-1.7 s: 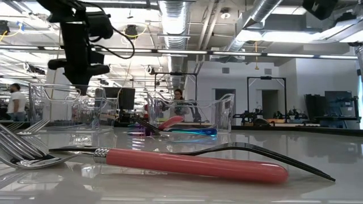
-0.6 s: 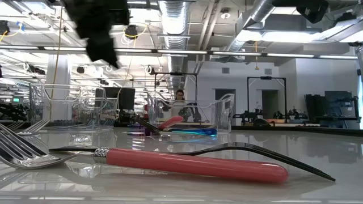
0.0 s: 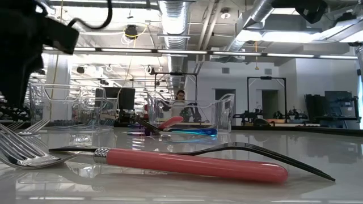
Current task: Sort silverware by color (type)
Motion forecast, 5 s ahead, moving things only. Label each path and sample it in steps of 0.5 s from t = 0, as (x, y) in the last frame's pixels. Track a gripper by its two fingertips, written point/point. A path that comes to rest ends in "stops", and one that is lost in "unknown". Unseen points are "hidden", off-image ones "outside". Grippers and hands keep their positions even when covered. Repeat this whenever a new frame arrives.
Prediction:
pink-handled fork: (14, 130) (14, 130) (15, 131) (54, 114) (140, 69) (187, 32) (203, 27) (197, 39) (192, 49) (192, 53) (198, 47)
robot's left gripper: (26, 105)/(30, 104) outside/(11, 122) outside/(4, 141) (50, 128)/(51, 128) (175, 46)/(176, 44) (222, 4)/(223, 0) (221, 13)/(223, 11) (212, 27)/(213, 26) (205, 40)/(206, 39) (202, 45)/(203, 44) (204, 44)/(205, 43)
robot's right gripper: outside/(272, 5) outside/(273, 5) outside/(273, 5) outside/(272, 5) outside outside outside outside/(236, 6) (223, 0)/(229, 16) (225, 27)/(227, 32) (226, 31)/(226, 31)

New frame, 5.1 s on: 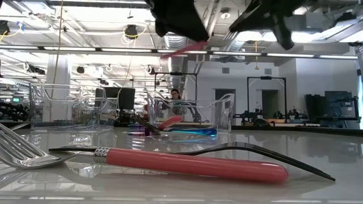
robot's left gripper: (205, 43)/(209, 40) (203, 28)/(211, 8) (208, 28)/(216, 7) (203, 33)/(212, 13) (202, 36)/(211, 18) (203, 34)/(211, 15) (199, 31)/(203, 11) (168, 55)/(155, 50) (189, 103)/(171, 110) (188, 126)/(173, 133) (180, 126)/(179, 126)
robot's right gripper: (230, 27)/(230, 27) outside outside outside outside outside outside outside/(342, 5) outside/(313, 5) outside/(310, 7) outside/(304, 10)

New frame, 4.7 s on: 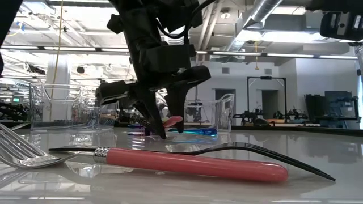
robot's left gripper: (183, 128)/(173, 133) (200, 94)/(199, 95) outside outside outside outside outside outside outside outside outside
robot's right gripper: outside/(307, 8) outside/(301, 10) outside outside outside outside outside outside outside outside outside

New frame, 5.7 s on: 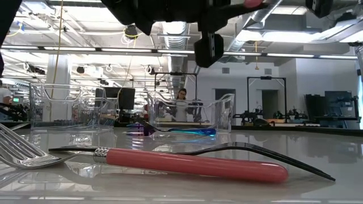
pink-handled fork: (255, 2) (224, 8) (227, 12) (260, 13) hidden hidden hidden hidden hidden hidden hidden
robot's left gripper: outside (232, 4)/(233, 3) (175, 14)/(175, 12) outside outside outside outside outside (225, 24)/(228, 6) (135, 19)/(124, 11) (81, 82)/(75, 72)
robot's right gripper: outside outside outside outside/(284, 7) outside/(282, 5) outside/(282, 3) outside/(280, 5) outside/(283, 2) outside/(283, 3) outside/(253, 11) (207, 26)/(215, 47)

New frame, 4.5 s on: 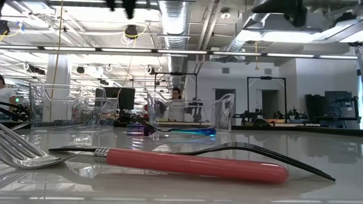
black fork: (200, 153) (200, 153) (200, 153) (200, 153) (200, 153) (209, 155) (217, 131) (202, 63) (194, 23) hidden hidden
robot's left gripper: (135, 19)/(124, 11) (81, 82)/(75, 72) (150, 63)/(139, 54) (201, 83)/(191, 78) (186, 143)/(169, 147) (153, 160)/(138, 164) (162, 150)/(162, 150) (204, 61)/(204, 61) outside outside outside
robot's right gripper: outside/(253, 11) (207, 26)/(215, 47) (193, 15)/(195, 42) (305, 4)/(288, 30) outside/(298, 21) (294, 4)/(289, 30) outside/(293, 25) outside/(288, 18) outside/(263, 8) outside outside

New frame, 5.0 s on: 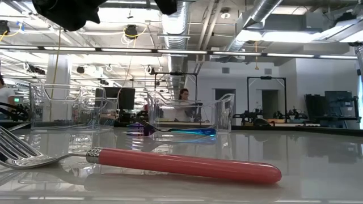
black fork: hidden hidden hidden (208, 32) (190, 84) (182, 118) (183, 126) stops
robot's left gripper: outside outside outside outside outside outside outside (53, 74)/(49, 70) (57, 88)/(55, 85) (57, 111)/(53, 109) (138, 115)/(148, 103)
robot's right gripper: outside outside outside outside (195, 60)/(195, 60) (192, 76)/(197, 80) (211, 62)/(223, 69) outside/(236, 16) outside/(258, 12) outside/(254, 12) outside/(272, 5)

